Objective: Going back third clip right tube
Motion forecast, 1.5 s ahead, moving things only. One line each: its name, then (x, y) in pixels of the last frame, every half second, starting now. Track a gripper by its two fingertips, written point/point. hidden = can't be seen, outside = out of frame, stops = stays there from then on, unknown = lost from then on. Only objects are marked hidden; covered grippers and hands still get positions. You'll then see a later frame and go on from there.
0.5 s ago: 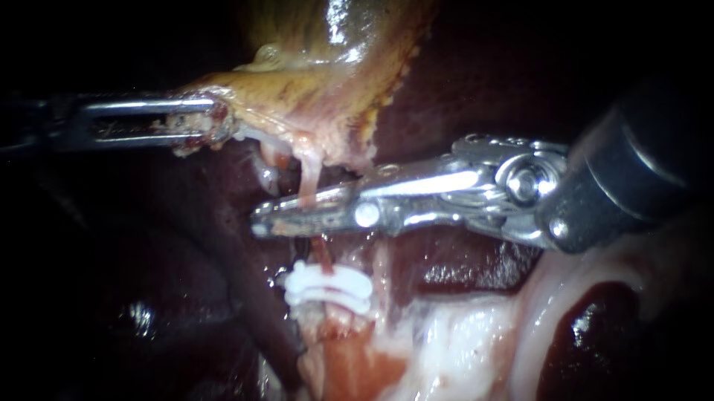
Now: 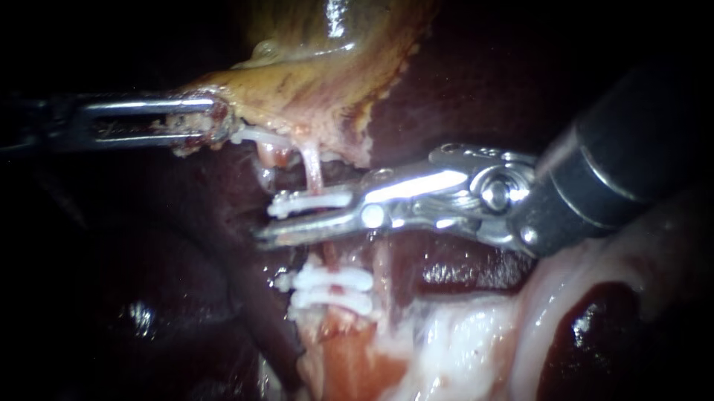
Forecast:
white surgical clip: (310, 203) (318, 185) stops
right gripper: (255, 238)/(277, 198) (281, 224)/(281, 173) (344, 241)/(344, 172) (425, 256)/(425, 182)

